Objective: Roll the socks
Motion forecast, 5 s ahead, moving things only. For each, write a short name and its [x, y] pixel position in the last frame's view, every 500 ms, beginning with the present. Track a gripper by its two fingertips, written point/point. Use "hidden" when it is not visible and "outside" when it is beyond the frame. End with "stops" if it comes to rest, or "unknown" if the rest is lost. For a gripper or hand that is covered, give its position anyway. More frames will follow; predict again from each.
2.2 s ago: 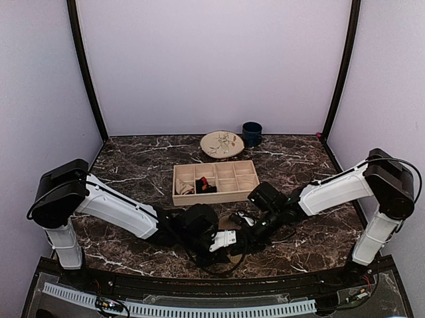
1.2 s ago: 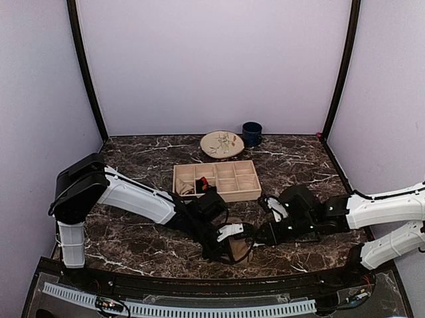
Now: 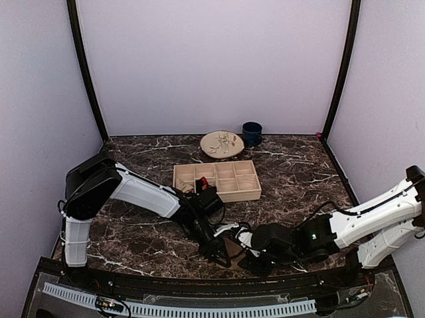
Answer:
tan ribbed sock: [236, 246] [235, 247] [234, 248] [234, 248] [234, 248] [235, 247] [237, 244] [238, 241] [238, 239] [238, 236] [238, 235]
robot's left gripper: [228, 265]/[228, 266] [226, 266]/[226, 267] [226, 266]/[226, 267] [225, 266]/[225, 267] [223, 266]/[224, 269] [222, 261]/[225, 267] [222, 255]/[226, 263] stops
robot's right gripper: [239, 265]/[246, 255] [233, 268]/[239, 257] [232, 273]/[238, 262] [231, 272]/[234, 266] [230, 269]/[231, 267] [230, 267]/[231, 265] [231, 264]/[232, 262] [234, 261]/[235, 260] [234, 259]/[235, 258] [237, 258]/[238, 257] [240, 259]/[241, 258]

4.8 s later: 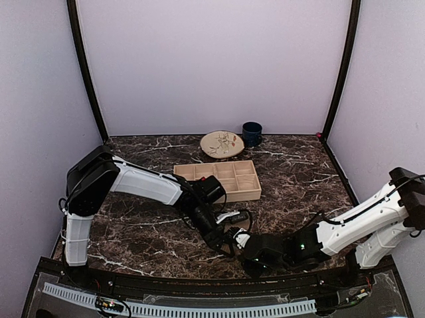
tan ribbed sock: [238, 235] [237, 234] [236, 233] [234, 236] [231, 242] [232, 245] [234, 248] [236, 250] [238, 255] stops
robot's left gripper: [222, 253]/[228, 258] [221, 252]/[226, 255] [216, 246]/[220, 249] [206, 239]/[211, 244] [195, 235]/[202, 241] [201, 244]/[208, 252] [210, 239]/[217, 249] [216, 245]/[222, 260] [227, 246]/[231, 265] [231, 254]/[232, 271] [229, 264]/[229, 279]
robot's right gripper: [239, 258]/[240, 257] [239, 260]/[240, 259] [238, 257]/[239, 256] [235, 261]/[236, 260] [232, 265]/[233, 264] [236, 265]/[237, 264] [241, 267]/[242, 266] stops

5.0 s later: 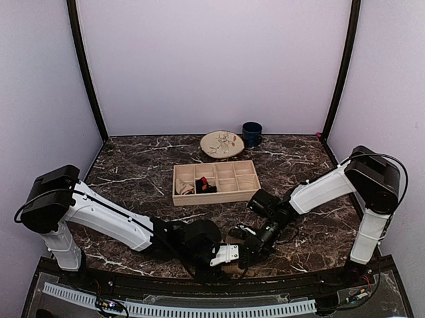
tan ribbed sock: [238, 256] [234, 250] [233, 247] [235, 249] [239, 251] [243, 252] stops
robot's left gripper: [228, 264]/[229, 280] [227, 253]/[229, 268] [227, 254]/[228, 261] [229, 261]/[230, 264] [233, 262]/[233, 265] stops
robot's right gripper: [241, 267]/[242, 267] [236, 261]/[238, 261] [234, 257]/[236, 258] [234, 254]/[238, 256] [241, 249]/[246, 249] [255, 243]/[261, 242] [248, 252]/[255, 248] [244, 259]/[252, 254] [241, 261]/[249, 255] [238, 265]/[246, 259] [235, 266]/[242, 261]

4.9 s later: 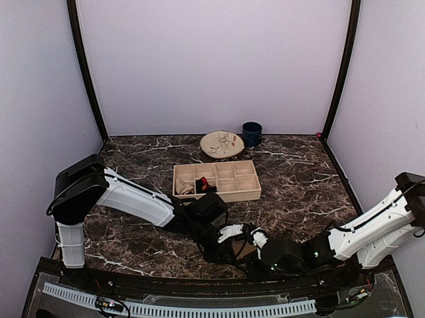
robot's left gripper: [235, 262]/[235, 264] [234, 262]/[234, 263] [231, 261]/[231, 263] [225, 253]/[228, 262] [223, 247]/[226, 257] [226, 240]/[229, 253] [227, 242]/[230, 260] [234, 244]/[235, 264] [235, 254]/[236, 273] [236, 259]/[236, 276] [236, 264]/[236, 275]
robot's right gripper: [235, 266]/[242, 261] [241, 270]/[249, 264] [236, 265]/[238, 263] [238, 273]/[239, 272] [244, 273]/[245, 273] [249, 266]/[250, 267] [246, 261]/[248, 262] [250, 270]/[252, 271] [251, 269]/[252, 270] [248, 269]/[250, 269] [245, 266]/[246, 267]

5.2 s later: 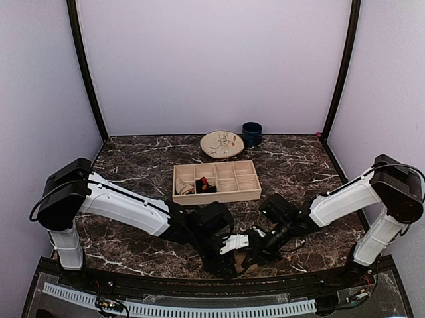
tan ribbed sock: [244, 257] [240, 254] [236, 252] [232, 250] [226, 253] [225, 253] [223, 253] [222, 253] stops
robot's left gripper: [235, 266]/[235, 275] [231, 266]/[231, 269] [225, 259]/[225, 262] [223, 260]/[223, 262] [217, 263]/[217, 265] [216, 263]/[215, 264] [215, 263]/[215, 264] [214, 264]/[214, 264] [214, 263]/[213, 264] [213, 263]/[213, 264] [211, 256]/[212, 260]
robot's right gripper: [243, 266]/[245, 266] [239, 264]/[240, 264] [235, 258]/[242, 260] [241, 242]/[248, 242] [247, 239]/[255, 235] [237, 253]/[243, 245] [231, 266]/[236, 255] [228, 269]/[232, 258] [226, 271]/[230, 258] [224, 264]/[225, 262] [224, 263]/[224, 262]

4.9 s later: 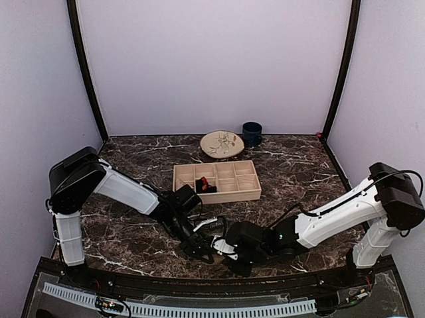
robot's left gripper: [211, 257]/[211, 261] [210, 246]/[212, 253] [206, 240]/[210, 247] [197, 235]/[202, 242] [196, 226]/[201, 235] [202, 237]/[207, 253] [206, 239]/[210, 257] [210, 249]/[211, 266] [212, 256]/[213, 272] [215, 259]/[216, 267] [219, 262]/[219, 266]

